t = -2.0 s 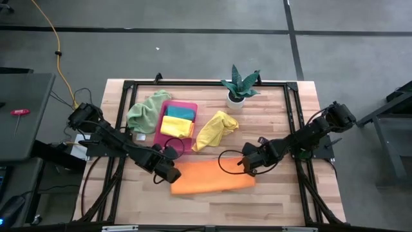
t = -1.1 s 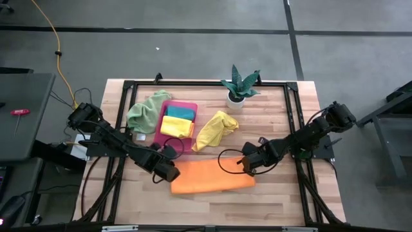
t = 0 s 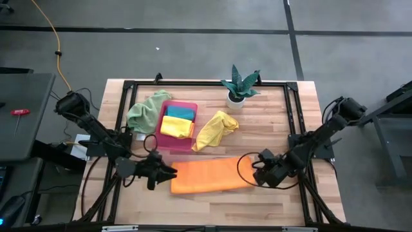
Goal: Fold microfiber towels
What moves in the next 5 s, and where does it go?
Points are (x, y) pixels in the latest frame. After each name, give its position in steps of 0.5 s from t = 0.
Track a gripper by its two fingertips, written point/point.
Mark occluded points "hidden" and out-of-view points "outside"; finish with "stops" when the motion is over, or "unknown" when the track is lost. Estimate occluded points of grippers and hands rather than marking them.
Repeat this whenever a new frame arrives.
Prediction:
orange microfiber towel: (212, 176) (212, 176) (212, 176) (213, 175) (232, 171) (246, 166) (240, 168) (233, 169) (229, 170) stops
robot's right gripper: (256, 174)/(262, 169) (250, 170)/(257, 168) (244, 173)/(252, 171) (249, 171)/(251, 171) (267, 163)/(267, 162) (278, 158)/(278, 158) (252, 165)/(252, 165) (235, 172)/(235, 172) (221, 173)/(221, 173) (217, 175)/(217, 175) (216, 171)/(216, 171)

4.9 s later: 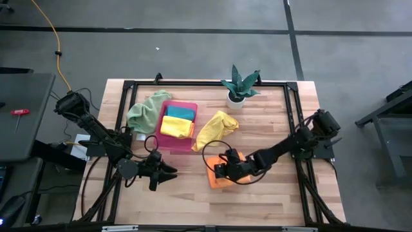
robot's left gripper: (177, 172)/(177, 177) (177, 172)/(177, 177) (177, 172)/(177, 177) (186, 170)/(187, 175) (201, 171)/(205, 173) (201, 173)/(205, 174) (205, 173)/(210, 175) (209, 173)/(209, 173) (216, 175)/(216, 175) (228, 167)/(228, 167) (235, 159)/(235, 159)
robot's right gripper: (216, 171)/(216, 171) (215, 171)/(217, 170) (216, 164)/(221, 162) (227, 162)/(232, 158) (236, 157)/(241, 152) (237, 156)/(242, 151) (237, 155)/(242, 150) (237, 154)/(242, 149) (237, 154)/(242, 149) (238, 156)/(243, 151) (251, 150)/(256, 145)

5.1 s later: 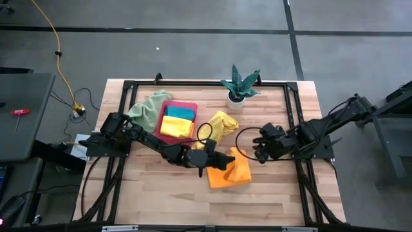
robot's left gripper: (235, 159)/(235, 159) (228, 166)/(228, 166) (224, 169)/(224, 169) (216, 170)/(216, 170) (215, 170)/(216, 170) (203, 164)/(208, 166) (211, 165)/(216, 170) (214, 163)/(214, 163) (208, 162)/(208, 162) (207, 162)/(207, 162) (202, 168)/(202, 168)
robot's right gripper: (253, 148)/(258, 142) (253, 146)/(258, 141) (253, 146)/(258, 141) (253, 145)/(258, 140) (253, 144)/(258, 139) (253, 144)/(258, 140) (253, 144)/(258, 140) (253, 144)/(258, 139) (252, 143)/(258, 139) (252, 143)/(258, 139) (253, 159)/(259, 155)

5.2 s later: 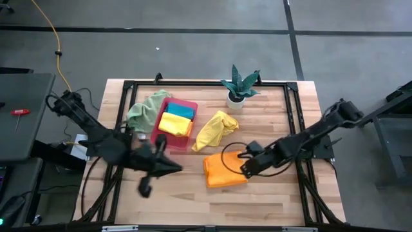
orange microfiber towel: (225, 169) (225, 169) (225, 169) (229, 169) (248, 166) (262, 164) (257, 164) (252, 164) (248, 164) stops
robot's left gripper: (183, 169)/(183, 169) (168, 175)/(168, 175) (168, 177)/(168, 177) (168, 177)/(168, 177) (168, 176)/(168, 176) (168, 176)/(168, 176) (169, 172)/(169, 172) (169, 172)/(169, 172) (169, 172)/(169, 172) (170, 172)/(170, 172) (172, 169)/(172, 169)
robot's right gripper: (246, 167)/(252, 163) (238, 170)/(245, 167) (240, 168)/(247, 166) (245, 168)/(247, 167) (272, 163)/(272, 163) (277, 164)/(277, 164) (264, 165)/(264, 165) (253, 165)/(253, 165) (245, 167)/(246, 167) (235, 169)/(240, 168) (238, 160)/(243, 158)

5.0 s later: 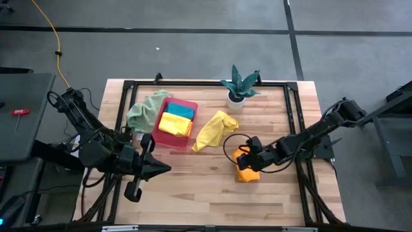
orange microfiber towel: (246, 164) (246, 164) (245, 163) (245, 163) (245, 161) (245, 161) (245, 162) (238, 164) stops
robot's left gripper: (172, 169)/(172, 169) (174, 165)/(174, 165) (174, 165)/(174, 165) (174, 165)/(174, 165) (174, 165)/(174, 165) (174, 165)/(174, 165) (191, 162)/(191, 162) (189, 182)/(189, 182) (186, 182)/(186, 182) (213, 176)/(215, 180) (221, 179)/(229, 181)
robot's right gripper: (238, 160)/(243, 158) (236, 164)/(236, 163) (237, 153)/(237, 153) (239, 159)/(239, 159) (242, 173)/(242, 173) (246, 163)/(246, 163) (250, 161)/(250, 161) (240, 164)/(240, 164) (236, 161)/(236, 161) (258, 142)/(258, 142) (259, 143)/(259, 143)

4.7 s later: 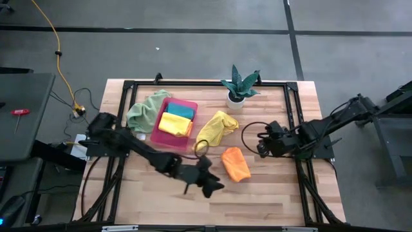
orange microfiber towel: (236, 164) (236, 164) (236, 164) (236, 164) (236, 165) (235, 166) (234, 167) (229, 166) (205, 149) (179, 125) (170, 119)
robot's left gripper: (220, 181)/(224, 187) (223, 177)/(232, 176) (223, 167)/(233, 165) (223, 163)/(232, 161) (225, 164)/(232, 162) (225, 166)/(232, 164) (225, 167)/(231, 166) (227, 168)/(227, 168) (211, 145)/(211, 145) (172, 126)/(172, 126) (170, 122)/(170, 122)
robot's right gripper: (259, 142)/(259, 142) (259, 143)/(259, 143) (260, 143)/(260, 143) (259, 143)/(259, 143) (257, 158)/(257, 158) (247, 166)/(247, 166) (242, 168)/(242, 168) (249, 160)/(249, 160) (259, 146)/(259, 146) stops

